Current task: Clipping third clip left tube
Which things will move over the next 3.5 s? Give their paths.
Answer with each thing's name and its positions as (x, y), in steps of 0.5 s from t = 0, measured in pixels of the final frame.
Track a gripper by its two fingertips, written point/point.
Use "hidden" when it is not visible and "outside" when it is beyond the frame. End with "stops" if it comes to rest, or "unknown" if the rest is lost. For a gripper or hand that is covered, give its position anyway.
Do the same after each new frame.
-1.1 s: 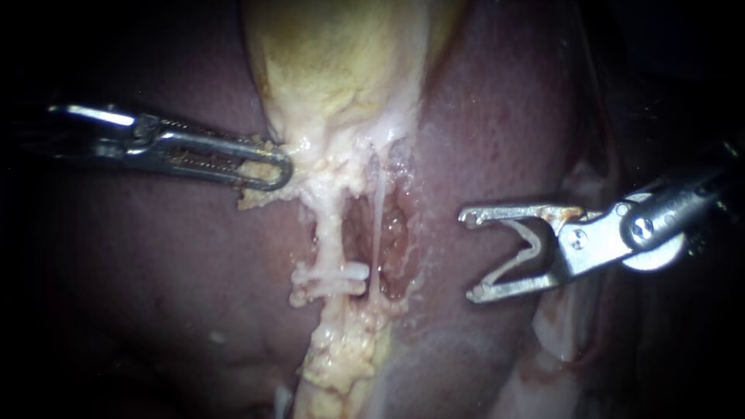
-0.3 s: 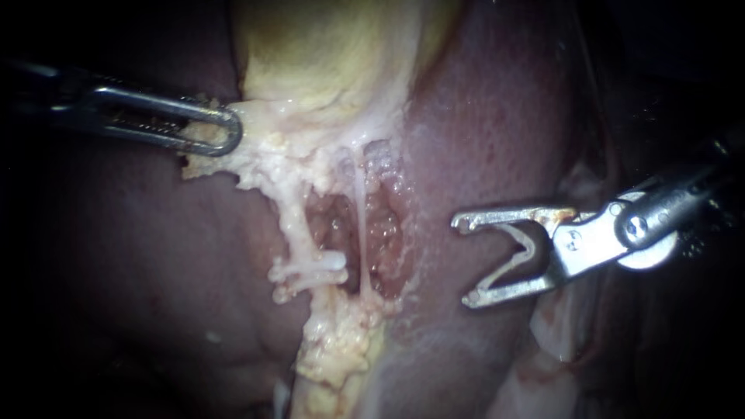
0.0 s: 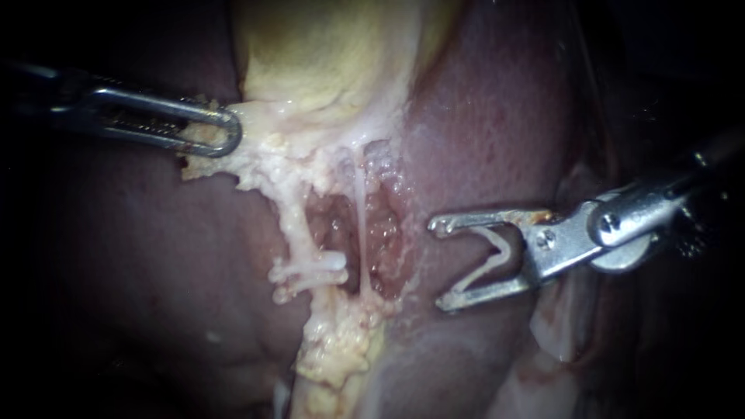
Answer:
white surgical clip: (475, 260) (396, 244) (380, 242) (340, 236) (300, 230) (290, 229) (289, 221) (287, 218)
right gripper: (431, 225)/(439, 304) (361, 212)/(353, 285) (346, 211)/(339, 277) (301, 205)/(296, 270) (257, 199)/(254, 263) (247, 200)/(241, 259) (252, 205)/(243, 233) (248, 208)/(243, 222)

